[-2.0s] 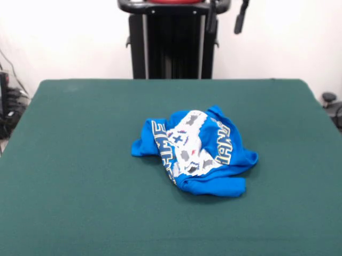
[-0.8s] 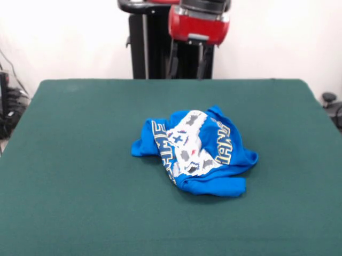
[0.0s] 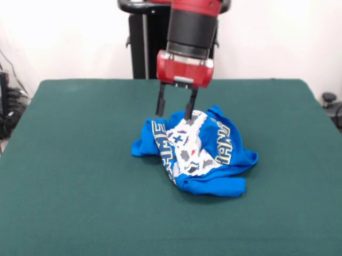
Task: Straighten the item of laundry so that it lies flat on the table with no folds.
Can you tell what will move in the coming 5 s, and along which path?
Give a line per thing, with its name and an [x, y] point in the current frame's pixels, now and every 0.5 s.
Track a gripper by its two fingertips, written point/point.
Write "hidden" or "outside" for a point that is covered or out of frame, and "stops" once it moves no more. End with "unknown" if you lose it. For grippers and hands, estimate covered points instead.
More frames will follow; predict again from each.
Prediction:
gripper: [185, 122]/[165, 118] [187, 130]/[167, 126] [188, 131]/[169, 128] [192, 129]/[173, 126] [208, 123]/[188, 119] [209, 125]/[190, 122] [212, 124]/[194, 120] [217, 118]/[200, 115] [215, 118]/[198, 115] [208, 120]/[203, 119] [206, 120]/[206, 120]

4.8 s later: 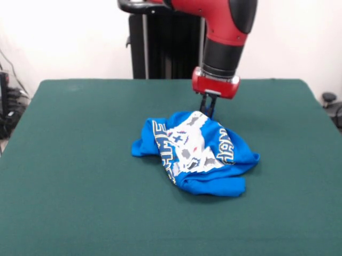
blue printed T-shirt: [198, 151] [198, 151] [218, 134] [234, 121] [244, 112] [262, 92] [263, 90] [257, 96] [254, 98] [255, 93] [251, 86]
gripper: [205, 120]/[205, 120] [207, 119]/[207, 119] [221, 98]/[221, 98] [256, 73]/[256, 73] [263, 67]/[263, 67] [279, 45]/[279, 45] [284, 39]/[284, 39] [271, 58]/[271, 58] [267, 66]/[267, 66] [269, 59]/[269, 59] [258, 30]/[258, 30]

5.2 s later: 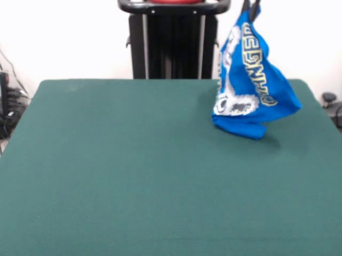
blue printed T-shirt: [249, 83] [213, 69] [141, 78] [135, 74] [133, 79] [123, 92] [105, 97] [79, 103] [56, 110] [61, 113] [84, 125]
gripper: [246, 17]/[246, 17] outside outside outside outside outside outside outside outside outside [59, 9]/[59, 9]

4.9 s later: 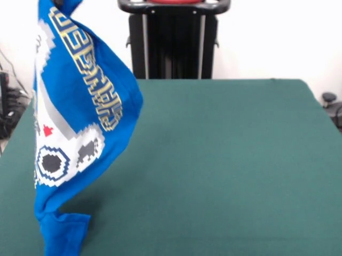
blue printed T-shirt: [79, 122] [105, 140] [131, 149] [153, 148] [165, 153] [168, 168] [169, 174] stops
gripper: outside [94, 31]/[94, 31] [140, 40]/[140, 40] [174, 38]/[174, 38] [200, 46]/[200, 46] [218, 45]/[196, 43] [211, 40]/[189, 37] [188, 47]/[166, 43] [154, 76]/[135, 70] [133, 104]/[116, 97] [133, 124]/[116, 117]

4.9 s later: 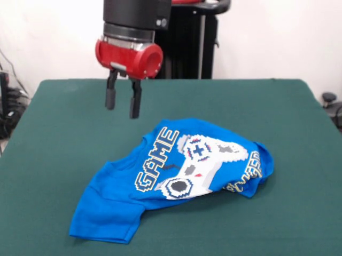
gripper: [130, 116]/[113, 110] [138, 133]/[121, 126] [148, 142]/[131, 136] [154, 149]/[136, 143] [163, 164]/[144, 157] [162, 168]/[142, 160] [144, 165]/[124, 156] [134, 168]/[115, 158] [124, 168]/[105, 158] [126, 170]/[108, 161] [125, 175]/[109, 166]

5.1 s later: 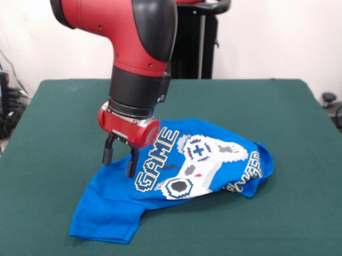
gripper: [126, 176]/[109, 167] [129, 177]/[113, 168] [128, 173]/[113, 163] [124, 167]/[111, 157] [135, 168]/[121, 159] [135, 168]/[121, 160] [131, 168]/[122, 162] [126, 165]/[126, 165] [126, 164]/[126, 164] [125, 163]/[125, 163] [121, 153]/[121, 153]

